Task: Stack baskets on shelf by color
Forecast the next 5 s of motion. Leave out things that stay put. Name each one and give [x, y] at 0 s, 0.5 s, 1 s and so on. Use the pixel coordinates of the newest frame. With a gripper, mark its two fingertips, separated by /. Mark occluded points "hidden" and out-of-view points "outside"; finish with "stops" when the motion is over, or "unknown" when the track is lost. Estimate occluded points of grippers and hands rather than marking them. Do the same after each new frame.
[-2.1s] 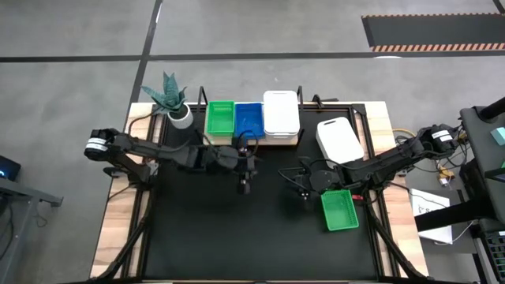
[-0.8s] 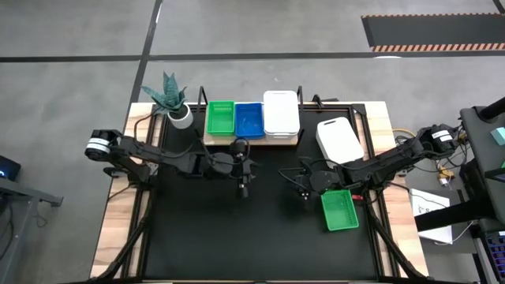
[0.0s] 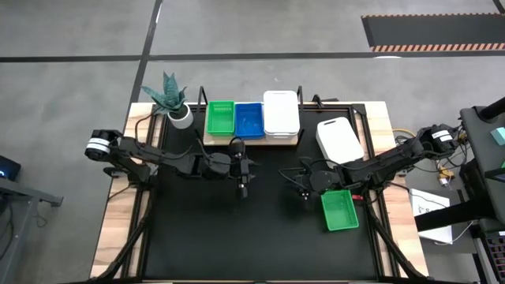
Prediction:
white plastic basket: [339, 141] [339, 141] [339, 141] [339, 141] [339, 141] [339, 141] [339, 141] [339, 142] [340, 144] [342, 149] [342, 132]
right gripper: [286, 186]/[286, 184] [286, 186]/[286, 184] [287, 186]/[287, 184] [301, 182]/[303, 179] [317, 175]/[322, 172] [332, 164]/[340, 162] [337, 159]/[346, 157] [339, 158]/[346, 156] [341, 161]/[345, 159] [342, 167]/[345, 166] [339, 152]/[342, 151]

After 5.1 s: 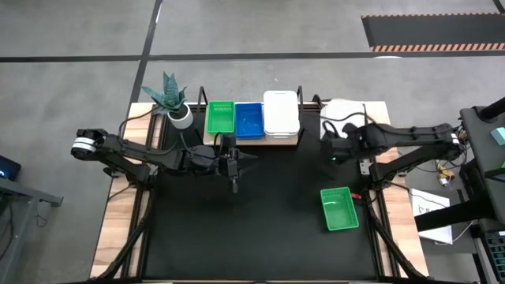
white plastic basket: [342, 127] [316, 110] [294, 103] [287, 100] [286, 103] [284, 106] [282, 107] stops
left gripper: [258, 156]/[258, 158] [248, 154]/[248, 159] [241, 152]/[242, 160] stops
right gripper: [339, 148]/[342, 148] [312, 131]/[315, 130] [292, 123]/[295, 121] [286, 120]/[289, 118] [284, 122]/[288, 121] [282, 123]/[286, 121] [281, 122]/[287, 120] [280, 121]/[288, 119] [280, 135]/[288, 132] [303, 174]/[309, 169] [325, 201]/[332, 195]

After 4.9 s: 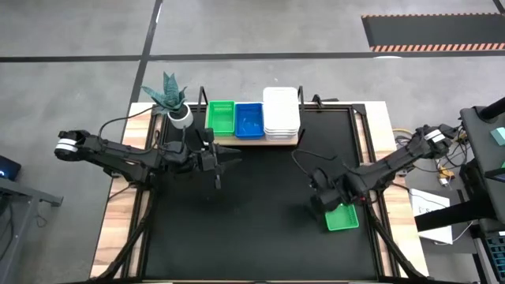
green plastic basket: [339, 209] [339, 209] [339, 209] [335, 200] [281, 181] [260, 177] [257, 179] [256, 182] stops
left gripper: [241, 151]/[242, 160] [241, 151]/[242, 160] [241, 151]/[242, 160] [240, 166]/[240, 176] [239, 178]/[238, 188] [240, 179]/[239, 188] [240, 179]/[239, 188] [240, 179]/[239, 188] [245, 182]/[244, 191] [252, 187]/[252, 196] [254, 190]/[257, 198]
right gripper: [324, 200]/[331, 193] [330, 209]/[336, 204] [329, 211]/[332, 208] [323, 202]/[326, 200] [275, 185]/[278, 184] [259, 188]/[262, 188] [257, 189]/[261, 189] [260, 189]/[266, 187] [270, 190]/[274, 184] [281, 194]/[281, 187] [288, 190]/[289, 187]

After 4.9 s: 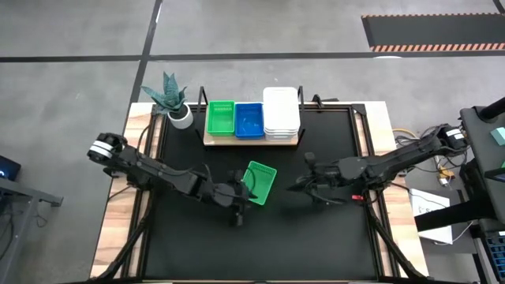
green plastic basket: [256, 183] [256, 183] [257, 183] [252, 182] [235, 139] [223, 113] [222, 113] [220, 113] [219, 114] stops
left gripper: [255, 190]/[257, 198] [250, 192]/[254, 200] [249, 194]/[251, 198] [249, 195]/[250, 198] [233, 152]/[235, 155] [223, 127]/[226, 129] [223, 127]/[225, 129] [222, 127]/[224, 129] [220, 126]/[224, 130] [220, 127]/[227, 133] [226, 135]/[232, 142]

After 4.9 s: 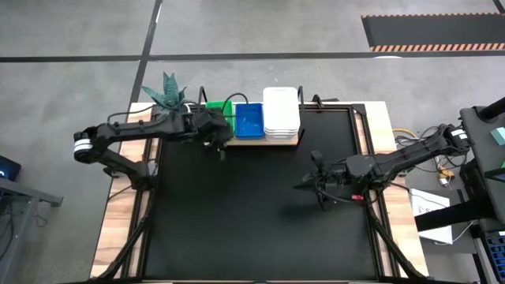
left gripper: [225, 132]/[231, 138] [231, 149]/[235, 155] [225, 135]/[230, 140] [221, 128]/[227, 131] [220, 133]/[225, 135] [218, 137]/[223, 139] [218, 142]/[221, 144] [218, 145]/[221, 146] [219, 142]/[223, 144] [223, 142]/[226, 143] [225, 138]/[228, 140]
right gripper: [293, 189]/[293, 186] [293, 186]/[293, 184] [291, 179]/[291, 177] [290, 175]/[290, 173] stops

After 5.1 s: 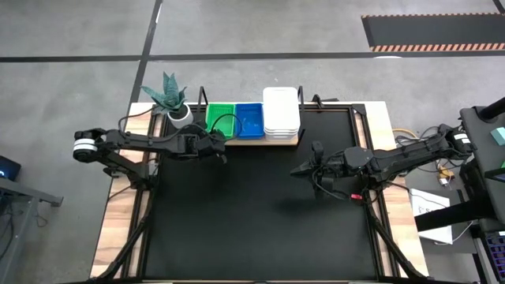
left gripper: [226, 137]/[228, 139] [231, 136]/[234, 138] [226, 150]/[228, 152] [225, 157]/[226, 159] [238, 144]/[238, 146] [248, 149]/[249, 151] [249, 148]/[250, 150] [251, 147]/[252, 149] [231, 127]/[233, 129] [224, 127]/[226, 128] [222, 129]/[224, 131]
right gripper: [290, 175]/[290, 173] [290, 175]/[290, 173] [287, 169]/[287, 167] [284, 164]/[284, 162] stops

